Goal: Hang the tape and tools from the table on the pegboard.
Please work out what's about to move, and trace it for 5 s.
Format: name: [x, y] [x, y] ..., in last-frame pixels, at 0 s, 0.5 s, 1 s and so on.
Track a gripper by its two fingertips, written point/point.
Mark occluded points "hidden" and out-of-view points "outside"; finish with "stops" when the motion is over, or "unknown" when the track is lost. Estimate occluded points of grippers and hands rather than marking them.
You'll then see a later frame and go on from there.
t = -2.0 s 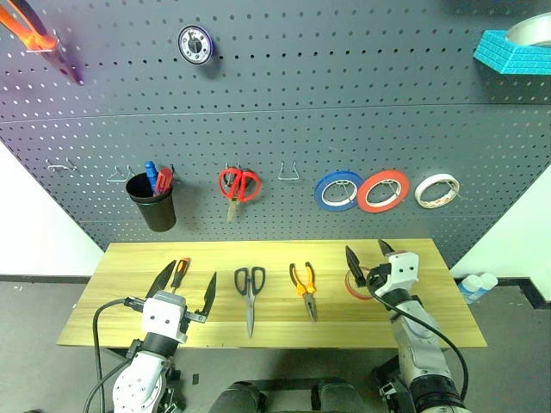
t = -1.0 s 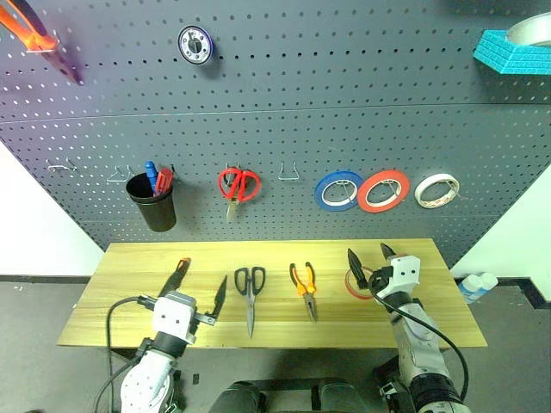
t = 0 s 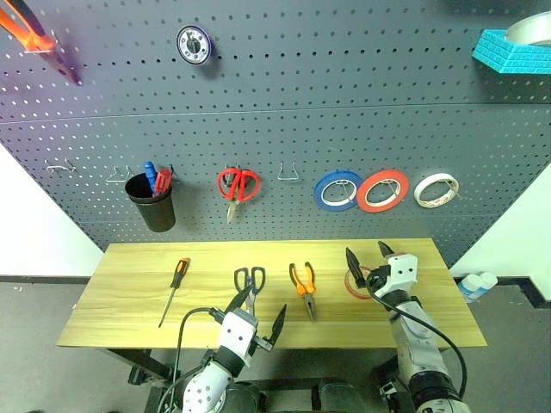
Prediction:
thin red tape roll: [362, 283] [362, 283] [362, 283] [362, 283] [363, 278] [365, 269] stops
orange-handled pliers: [305, 290] [305, 290] [305, 290] [305, 290] [306, 284] [306, 276] stops
black-handled scissors: [250, 296] [250, 296] [250, 296] [250, 296] [250, 292] [249, 283] stops
left gripper: [253, 284]/[286, 304] [267, 291]/[300, 313] [260, 289]/[294, 310] [253, 285]/[288, 305] [228, 278]/[265, 297] [226, 281]/[263, 300] [272, 312]/[306, 336] [270, 306]/[304, 330] [267, 304]/[302, 328] [259, 299]/[296, 323] [170, 286]/[208, 293]

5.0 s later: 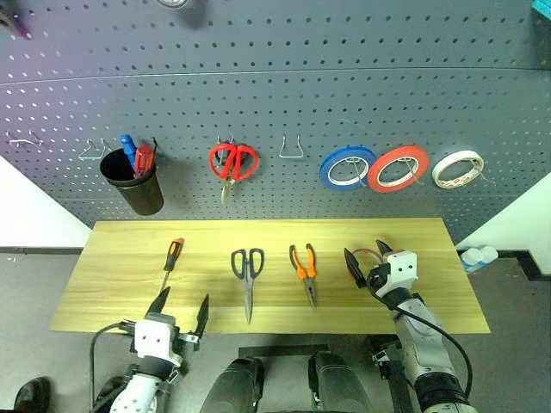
thin red tape roll: [365, 266] [365, 266] [365, 266] [365, 266] [364, 265] [364, 265] [363, 265] [362, 265] [356, 262] stops
orange-handled pliers: [306, 273] [306, 273] [306, 273] [305, 273] [305, 272] [304, 272] [304, 272] [303, 272] [297, 270] [294, 270] [293, 269]
black-handled scissors: [248, 280] [248, 280] [248, 280] [248, 280] [247, 281] [247, 281] [247, 281] [246, 281] [240, 281] stops
left gripper: [170, 286]/[208, 293] [275, 307]/[309, 331] [281, 318]/[317, 342] [222, 279]/[261, 299] [242, 288]/[280, 310] [198, 275]/[240, 293] [142, 271]/[187, 279] [240, 292]/[275, 306] [108, 187]/[148, 204] [137, 206]/[168, 219] [202, 251]/[222, 270]

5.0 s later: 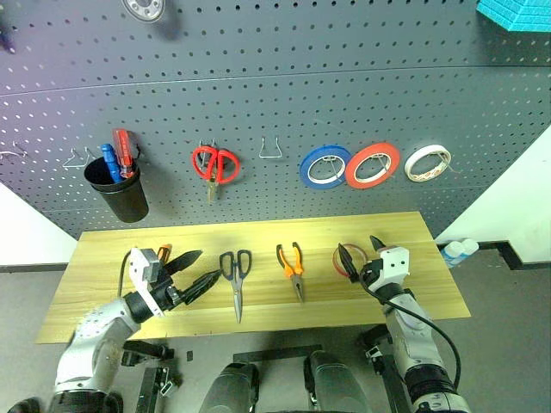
thin red tape roll: [351, 261] [352, 258] [352, 256] [354, 250] [356, 245] [358, 244] [362, 248] [364, 252] [381, 231] [399, 209] [422, 182]
orange-handled pliers: [293, 269] [293, 267] [293, 265] [294, 259] [294, 255] [295, 253] [295, 253] [295, 253] [295, 255] [294, 260] [287, 262]
black-handled scissors: [236, 281] [236, 278] [236, 276] [235, 269] [234, 265] [234, 263] [234, 263] [234, 263] [234, 265] [235, 270] [230, 276]
left gripper: [202, 251]/[222, 270] [207, 246]/[227, 269] [212, 241]/[232, 268] [215, 232]/[237, 260] [218, 232]/[242, 259] [218, 232]/[243, 260] [217, 237]/[241, 263] [213, 239]/[231, 272] [213, 236]/[229, 273] [215, 229]/[231, 265] [226, 220]/[239, 256]
right gripper: [338, 244]/[370, 236] [337, 247]/[368, 236] [336, 251]/[366, 237] [334, 257]/[359, 239] [336, 262]/[360, 244] [336, 268]/[359, 250] [347, 257]/[354, 254] [349, 261]/[354, 257] [363, 238]/[368, 235] [380, 212]/[386, 210] [399, 182]/[405, 182]

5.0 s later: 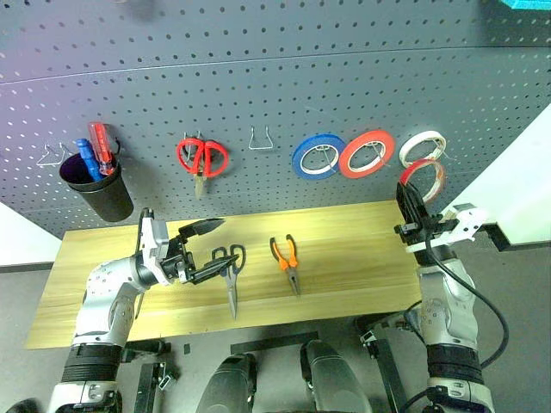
thin red tape roll: [422, 182] [391, 174] [382, 171] [368, 165] [372, 167] [386, 164] [393, 162] [393, 161] [393, 159] [399, 159] [398, 158]
left gripper: [226, 220]/[239, 256] [226, 227]/[240, 263] [223, 233]/[239, 269] [220, 223]/[238, 256] [199, 229]/[220, 259] [182, 237]/[204, 268] [181, 236]/[204, 268] [184, 235]/[208, 267] stops
right gripper: [399, 182]/[405, 182] [369, 178]/[376, 176] [361, 176]/[368, 174] [354, 182]/[383, 174] [324, 229]/[355, 220] [291, 244]/[315, 232] [283, 252]/[305, 239] [282, 256]/[304, 244] [281, 260]/[303, 249] [288, 257]/[299, 252] [288, 255]/[298, 250]

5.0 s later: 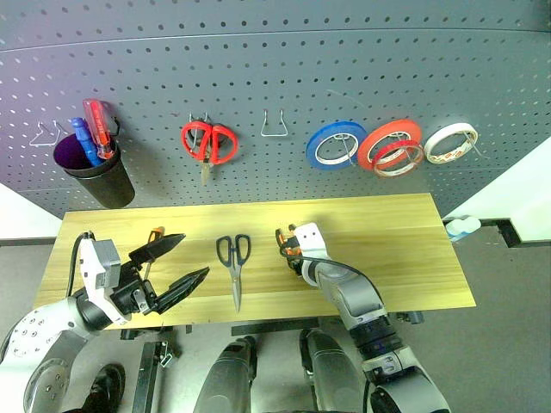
thin red tape roll: [398, 158] [397, 158] [399, 158] [394, 159] [389, 162] [384, 167] [380, 171] [380, 172] [380, 173] [380, 172] [385, 172]
orange-handled pliers: [294, 254] [294, 253] [300, 242] [306, 222] [304, 182] [294, 138] [283, 106] [286, 94] [289, 85] [285, 84] [278, 92]
left gripper: [186, 235]/[209, 268] [186, 235]/[209, 268] [185, 232]/[208, 265] [181, 227]/[203, 259] [173, 217]/[197, 247] [169, 222]/[195, 250] [169, 231]/[195, 259] [170, 237]/[197, 264] [172, 239]/[199, 267] [173, 241]/[201, 269] [174, 245]/[203, 272]
right gripper: [288, 255]/[298, 250] [288, 253]/[298, 249] [291, 244]/[306, 238] [296, 225]/[313, 218] [294, 187]/[311, 181] [282, 146]/[302, 141] [269, 112]/[292, 110] [270, 98]/[295, 97] [272, 86]/[299, 84] [268, 86]/[296, 84] [261, 94]/[289, 91]

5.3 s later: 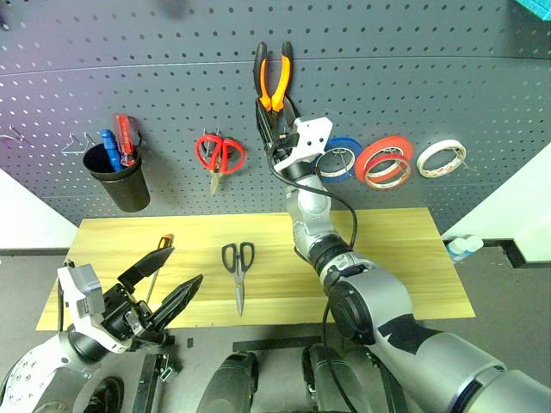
thin red tape roll: [387, 171] [389, 169] [392, 167] [395, 166] [394, 166] [394, 166] [396, 164] [398, 162] stops
orange-handled pliers: [273, 96] [274, 106] [276, 114] [279, 122] [279, 122] [279, 122] [280, 119] [280, 116] stops
black-handled scissors: [238, 274] [238, 272] [238, 272] [238, 271] [238, 271] [238, 271] [237, 269] [237, 268] [236, 266] [234, 264] [232, 261]
left gripper: [174, 247]/[203, 274] [176, 245]/[204, 274] [176, 243]/[204, 271] [176, 241]/[204, 269] [181, 235]/[209, 259] [190, 234]/[219, 249] [202, 241]/[231, 253] [213, 247]/[243, 256] [221, 251]/[248, 258] [223, 254]/[242, 259] [225, 257]/[236, 260]
right gripper: [257, 99]/[285, 96] [259, 101]/[292, 95] [262, 99]/[302, 91] [266, 98]/[313, 88] [291, 150]/[328, 130] [314, 203]/[337, 174] [310, 214]/[331, 184] [305, 225]/[325, 193] [302, 230]/[321, 198] [304, 233]/[322, 200] [306, 235]/[322, 203]

